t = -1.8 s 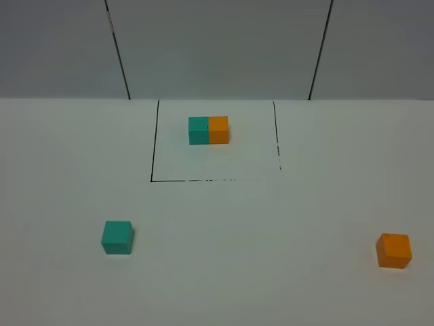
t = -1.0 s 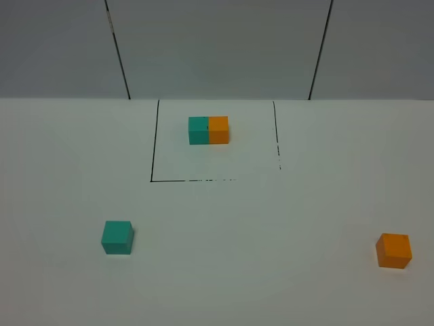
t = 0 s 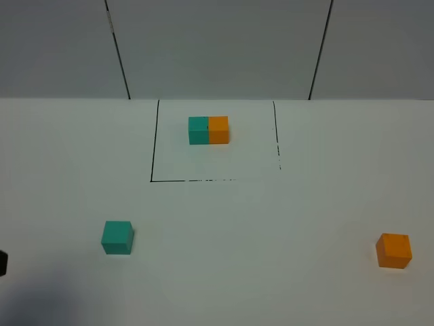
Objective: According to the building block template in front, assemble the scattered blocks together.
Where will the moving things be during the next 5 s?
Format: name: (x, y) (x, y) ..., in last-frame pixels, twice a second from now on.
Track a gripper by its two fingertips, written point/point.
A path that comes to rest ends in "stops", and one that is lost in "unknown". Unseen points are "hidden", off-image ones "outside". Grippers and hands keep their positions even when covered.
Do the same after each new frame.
teal cube: (118, 238) (118, 238) (118, 238) (118, 238) (118, 238) (118, 237) (110, 231) (102, 224) (118, 196) (167, 175) (215, 191)
left gripper: outside outside (29, 246)/(90, 246) (64, 243)/(125, 242) (79, 243)/(136, 243) (87, 249)/(142, 249) (85, 240)/(130, 243) (83, 231)/(118, 237) (106, 200)/(127, 212) (163, 176)/(168, 195) (214, 191)/(212, 214)

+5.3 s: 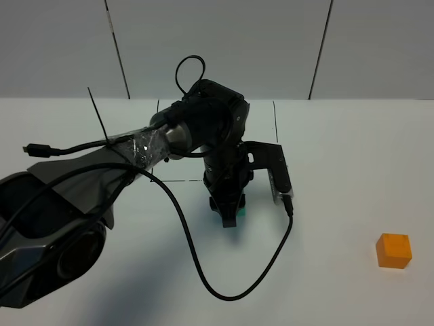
teal cube: (233, 200) (237, 209) stops
left gripper: (231, 200)/(230, 223) (237, 210)/(236, 232) (236, 209)/(234, 232) (235, 208)/(232, 233) (236, 198)/(229, 235) (238, 161)/(246, 191) (163, 128)/(186, 152) outside outside outside outside

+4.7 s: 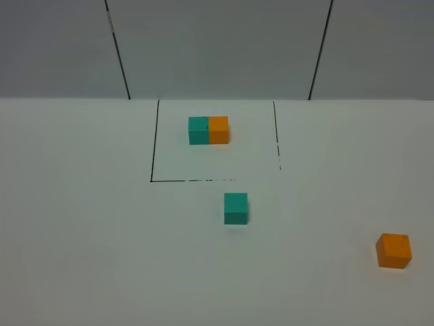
right gripper: outside outside outside outside outside outside outside (424, 261)/(433, 272) (406, 247)/(433, 257) (380, 246)/(433, 253) (361, 256)/(427, 261)

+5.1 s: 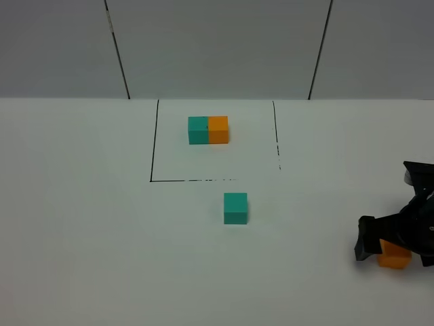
orange cube: (394, 251) (394, 251) (395, 251) (396, 251) (391, 246) (333, 193) (297, 185) (289, 201) (282, 212) (276, 210) (272, 207)
right gripper: (358, 257)/(426, 263) (357, 259)/(421, 263) (367, 261)/(417, 263) (377, 262)/(413, 263) (376, 260)/(406, 258) (331, 219)/(341, 194) (302, 210)/(302, 186) (296, 224)/(292, 201) (290, 234)/(285, 211) (285, 234)/(279, 211) (280, 231)/(275, 208)

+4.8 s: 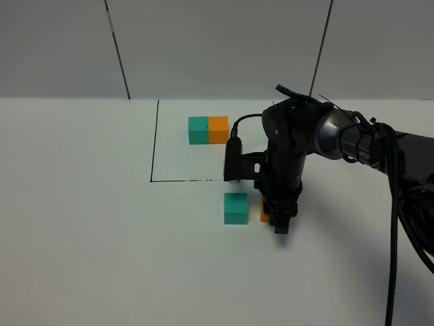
orange cube: (273, 206) (270, 208) (267, 210) (264, 209) (262, 208) stops
right gripper: (281, 230)/(276, 207) (278, 232)/(273, 209) (276, 234)/(271, 210) (274, 234)/(268, 210) (272, 232)/(266, 208) (271, 231)/(265, 208) (270, 230)/(264, 207) (266, 231)/(263, 205) (262, 222)/(265, 184) (300, 152)/(313, 122) outside

